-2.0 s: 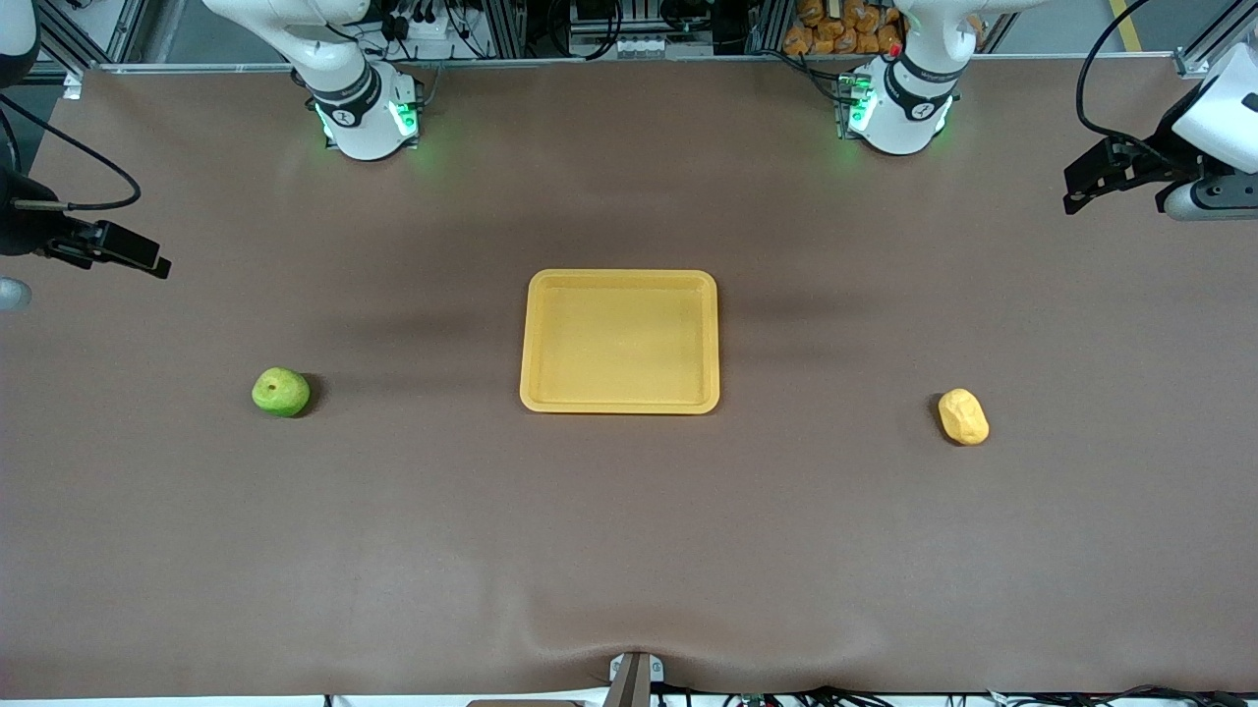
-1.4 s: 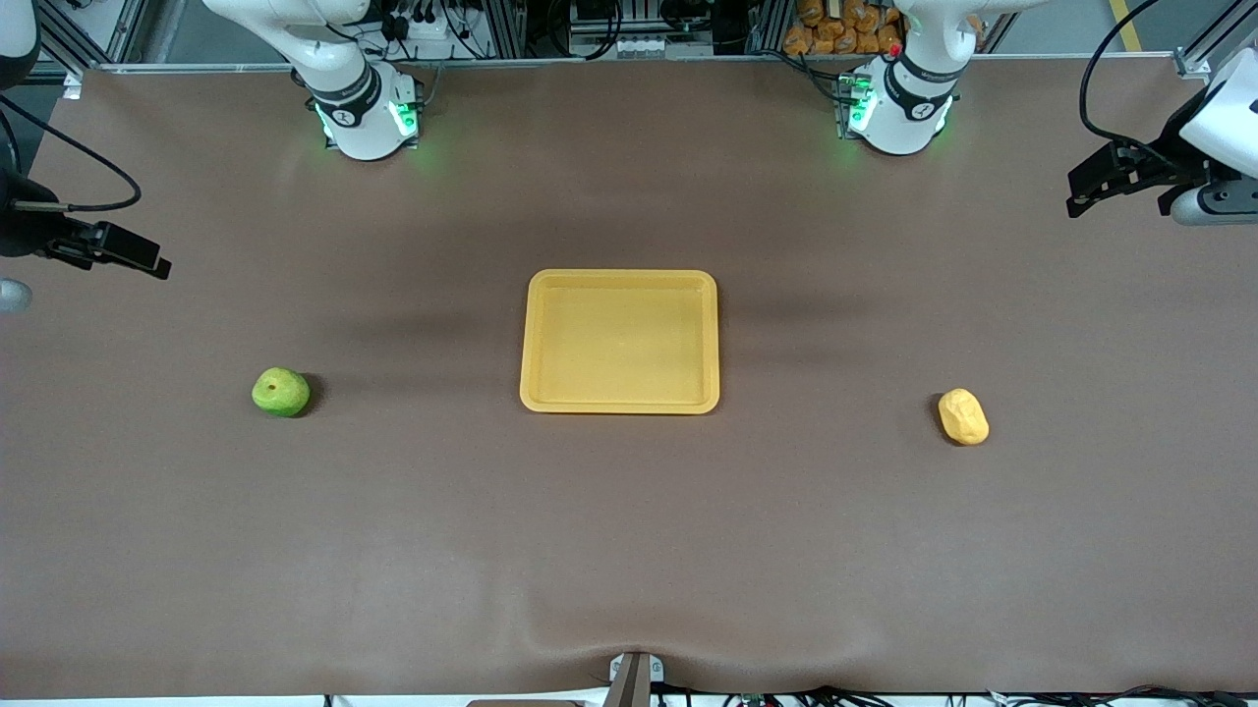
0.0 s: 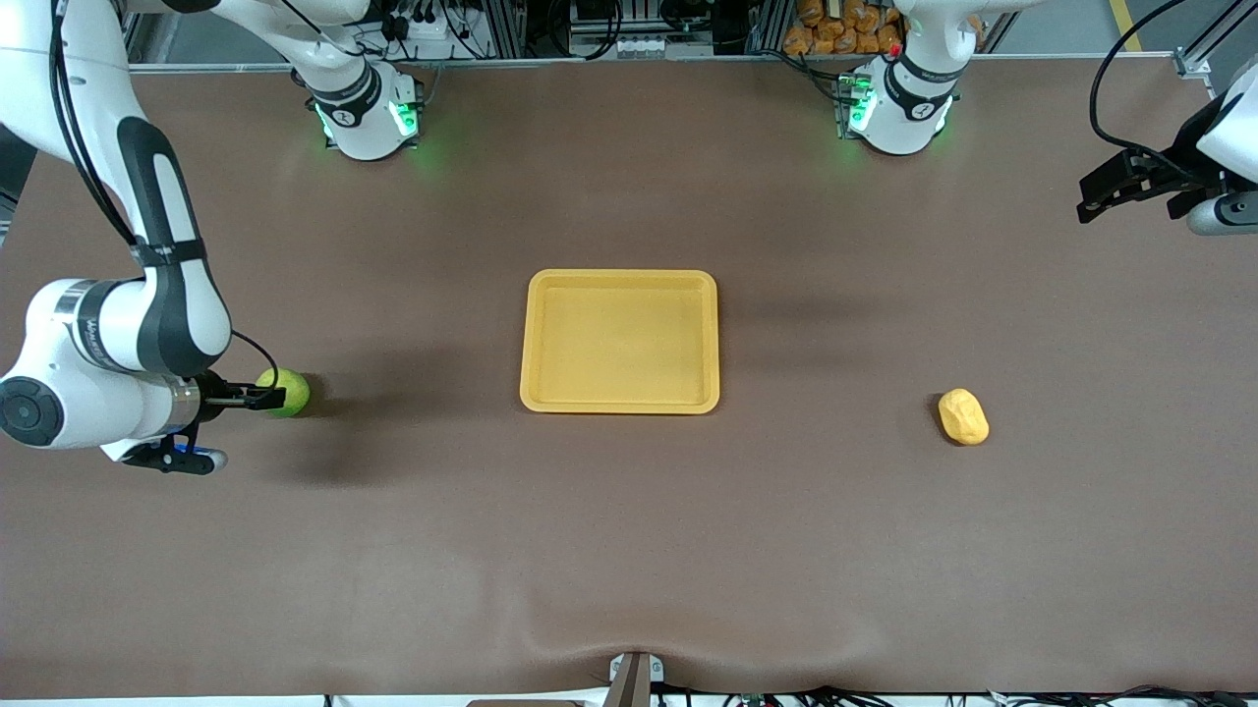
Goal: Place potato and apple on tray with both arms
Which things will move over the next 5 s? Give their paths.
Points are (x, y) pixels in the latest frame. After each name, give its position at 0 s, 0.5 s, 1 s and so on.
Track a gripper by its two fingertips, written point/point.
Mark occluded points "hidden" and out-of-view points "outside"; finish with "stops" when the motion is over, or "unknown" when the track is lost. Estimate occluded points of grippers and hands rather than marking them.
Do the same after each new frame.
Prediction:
green apple: (281, 393) (282, 392) (289, 388) (326, 374) (409, 353) (509, 338) (556, 336) stops
robot's left gripper: (1086, 227)/(1172, 221) (1080, 234)/(1164, 228) (1078, 255)/(1158, 249) (1076, 288)/(1153, 280) (1060, 322)/(1131, 314) (1031, 353)/(1090, 334) (1005, 389)/(1058, 368) (984, 426)/(1031, 401) (967, 435)/(1010, 410) (956, 436)/(998, 411) (948, 435)/(989, 411)
robot's right gripper: (224, 385)/(278, 393) (251, 388)/(301, 395) (265, 383)/(309, 389) (305, 364)/(351, 370) (409, 332)/(456, 346) (526, 302)/(571, 321) (538, 316)/(580, 335) (534, 319)/(581, 340) (480, 321)/(529, 348) (308, 360)/(366, 373) (172, 322)/(240, 324)

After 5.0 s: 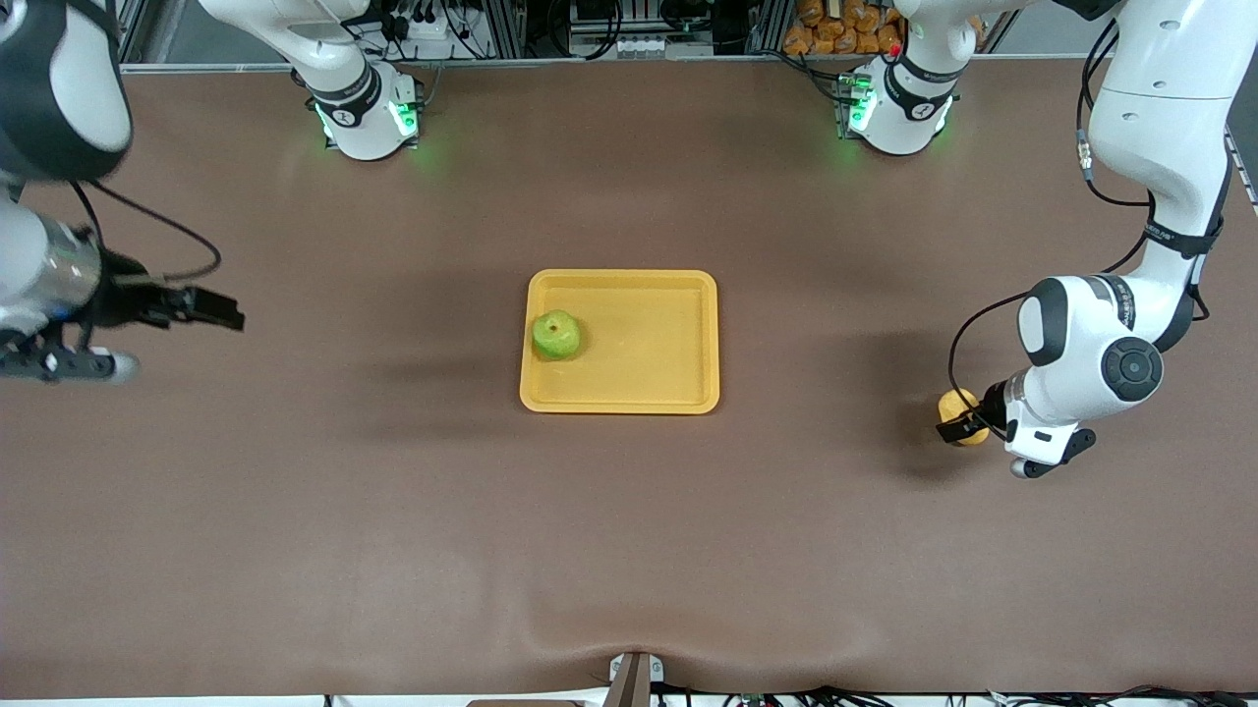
yellow potato: (963, 416) (951, 418) (877, 403) (794, 381) hidden (694, 342) stops
robot's left gripper: (948, 435)/(989, 411) (942, 432)/(966, 419) (868, 414)/(896, 406) (782, 391)/(813, 387) (703, 365)/(733, 364) (679, 352)/(708, 354) (681, 347)/(710, 348) (668, 351)/(717, 352) (711, 355)/(772, 349) (859, 332)/(932, 317) (928, 315)/(1003, 296)
robot's right gripper: (172, 322)/(240, 324) (134, 260)/(208, 263) (103, 246)/(181, 245) (85, 238)/(164, 235) (86, 237)/(165, 234) (73, 236)/(152, 235) (66, 236)/(146, 235) (54, 233)/(132, 235) (33, 228)/(111, 233) stops

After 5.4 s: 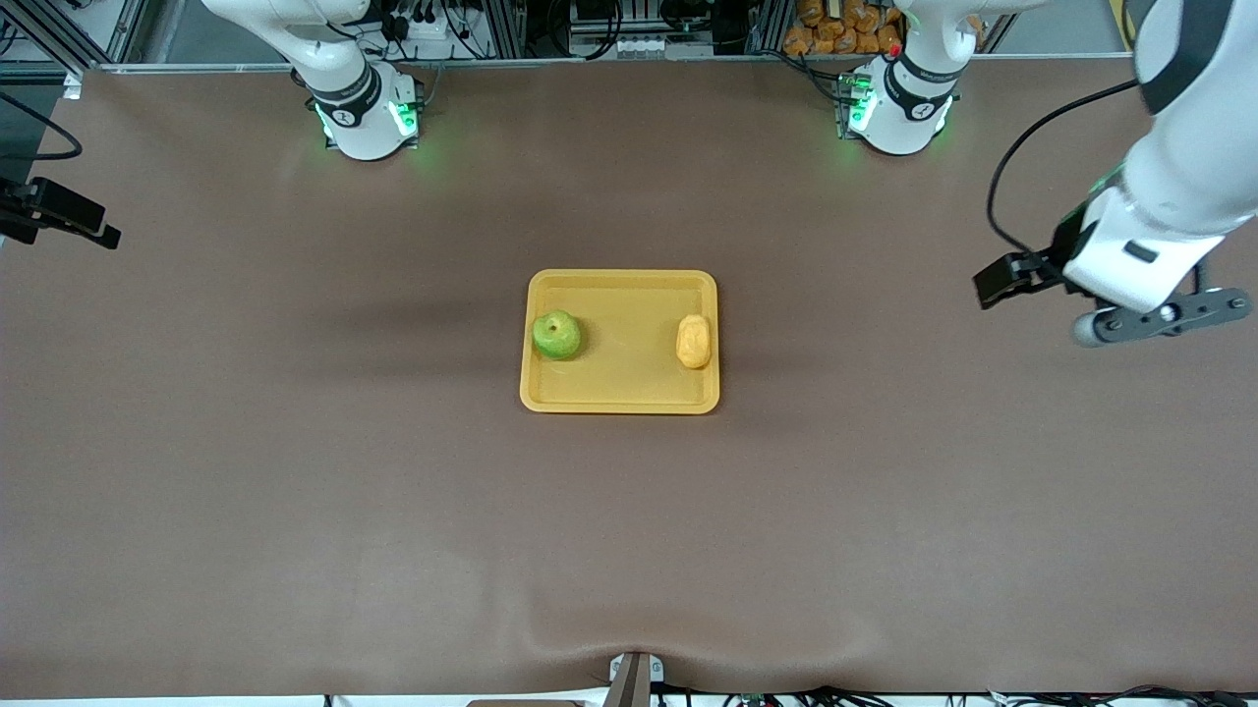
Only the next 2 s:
robot's left gripper: (987, 311)/(1066, 294) (1081, 243)/(1171, 236) (1089, 187)/(1182, 180) stops

